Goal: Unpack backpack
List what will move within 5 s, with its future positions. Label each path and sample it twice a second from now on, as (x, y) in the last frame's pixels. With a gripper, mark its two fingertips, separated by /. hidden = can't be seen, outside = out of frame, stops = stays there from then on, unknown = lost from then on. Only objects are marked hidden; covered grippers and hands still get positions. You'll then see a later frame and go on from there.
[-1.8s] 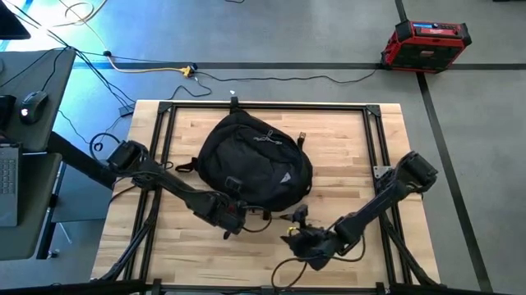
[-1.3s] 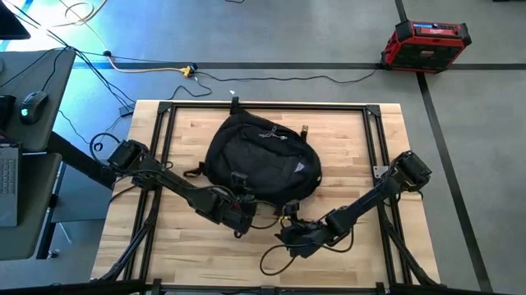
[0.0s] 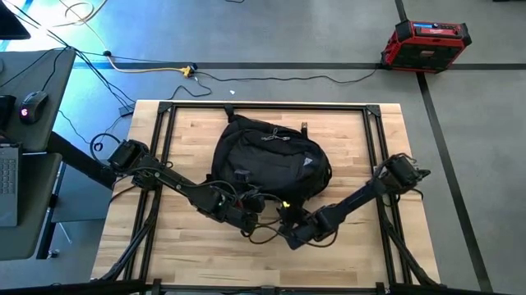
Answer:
black backpack: (270, 161) (262, 161) (256, 157) (249, 149) (247, 148) (247, 148) (248, 152) (250, 158) stops
robot's left gripper: (263, 187)/(263, 187) (263, 193)/(263, 193) (248, 186)/(248, 186) (233, 176)/(233, 176) (232, 183)/(232, 189) (241, 197)/(241, 203) (260, 206)/(259, 212) (274, 215)/(271, 220) (278, 203)/(277, 210) (271, 205)/(271, 205) (248, 210)/(247, 210)
robot's right gripper: (277, 207)/(282, 197) (280, 193)/(280, 193) (297, 194)/(297, 194) (312, 200)/(312, 200) (292, 208)/(292, 208) (284, 199)/(290, 190) (283, 186)/(285, 183) (286, 207)/(286, 207) (281, 208)/(281, 208) (283, 216)/(283, 216) (301, 200)/(301, 200)

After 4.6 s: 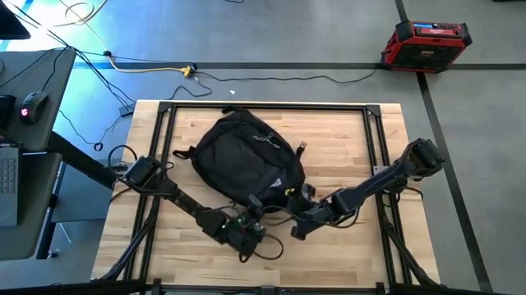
black backpack: (248, 160) (251, 160) (261, 157) (268, 159) (269, 158) (266, 165) (262, 171) (263, 174) (265, 176) stops
robot's left gripper: (267, 206)/(267, 206) (242, 204)/(242, 204) (224, 191)/(224, 195) (259, 216)/(258, 222) (273, 194)/(272, 202) (253, 210)/(253, 210) (240, 215)/(240, 215) (244, 221)/(244, 221) (241, 217)/(241, 217) (244, 215)/(244, 215) (246, 217)/(246, 217)
robot's right gripper: (287, 213)/(287, 213) (299, 204)/(299, 204) (290, 206)/(291, 206) (284, 209)/(284, 209) (285, 215)/(285, 215) (301, 197)/(301, 197) (292, 206)/(292, 206) (281, 208)/(281, 201) (289, 225)/(287, 219) (276, 229)/(275, 222) (270, 224)/(270, 216)

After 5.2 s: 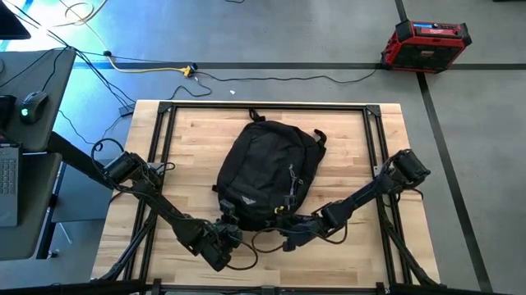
black backpack: (269, 175) (258, 175) (244, 175) (244, 175) (243, 175) (242, 176) (235, 181) (236, 181) (248, 193) (250, 195) (239, 197)
robot's left gripper: (245, 217)/(245, 217) (230, 216)/(230, 216) (214, 214)/(214, 214) (216, 215)/(216, 215) (217, 215)/(217, 215) (217, 219)/(217, 219) (214, 232)/(214, 232) (218, 234)/(218, 234) (244, 244)/(244, 244) (250, 250)/(250, 250) (240, 251)/(240, 251)
robot's right gripper: (270, 220)/(270, 219) (290, 208)/(290, 208) (309, 187)/(309, 187) (275, 207)/(275, 205) (272, 203)/(273, 192) (278, 192)/(278, 192) (287, 171)/(287, 171) (294, 161)/(294, 161) (299, 184)/(300, 182) (302, 178)/(305, 166) (288, 180)/(289, 168)

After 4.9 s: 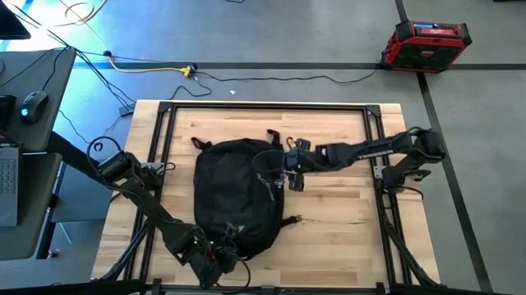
black backpack: (239, 197) (238, 196) (238, 196) (254, 175) (265, 158) (268, 149) (273, 144) (279, 138) stops
robot's left gripper: (242, 252)/(242, 252) (240, 247)/(240, 247) (239, 249)/(239, 249) (228, 207)/(228, 207) (214, 159)/(215, 162) (208, 152)/(213, 160) (221, 147)/(224, 151) (224, 144)/(227, 147) (215, 175)/(217, 180) (199, 178)/(201, 183) (222, 155)/(223, 160)
robot's right gripper: (285, 172)/(287, 160) (303, 204)/(302, 191) (261, 153)/(264, 143) (297, 170)/(299, 163) (309, 166)/(312, 161) (304, 180)/(306, 174) (297, 172)/(301, 166) (302, 165)/(306, 159) (322, 170)/(326, 164) (338, 181)/(342, 175) (317, 190)/(319, 183)

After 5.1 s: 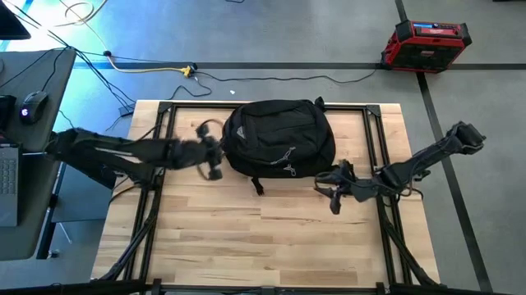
black backpack: (279, 138) (284, 147) (288, 166) (284, 179) (273, 193) stops
robot's left gripper: (229, 147)/(230, 152) (245, 163)/(245, 166) (261, 184)/(261, 184) (250, 180)/(250, 180) (241, 194)/(241, 194) (244, 208)/(244, 208) (236, 205)/(236, 205) (221, 188)/(221, 188) (224, 171)/(224, 171) (221, 170)/(221, 170) (219, 171)/(219, 171)
robot's right gripper: (314, 188)/(315, 182) (311, 188)/(313, 182) (320, 175)/(323, 171) (329, 172)/(330, 171) (308, 177)/(308, 177) (310, 173)/(310, 173) (315, 170)/(315, 170) (328, 180)/(328, 180) (323, 175)/(323, 175) (322, 168)/(322, 168) (324, 169)/(324, 169)

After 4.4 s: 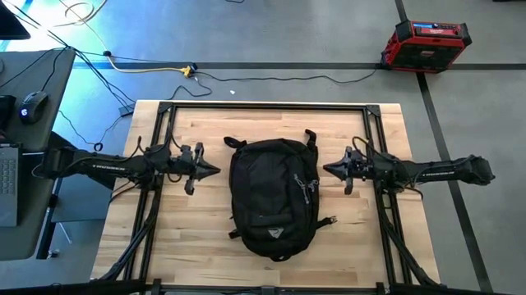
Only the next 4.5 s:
robot's left gripper: (221, 172)/(221, 172) (221, 170)/(221, 170) (207, 172)/(207, 172) (201, 170)/(201, 170) (206, 168)/(206, 168) (209, 157)/(209, 157) stops

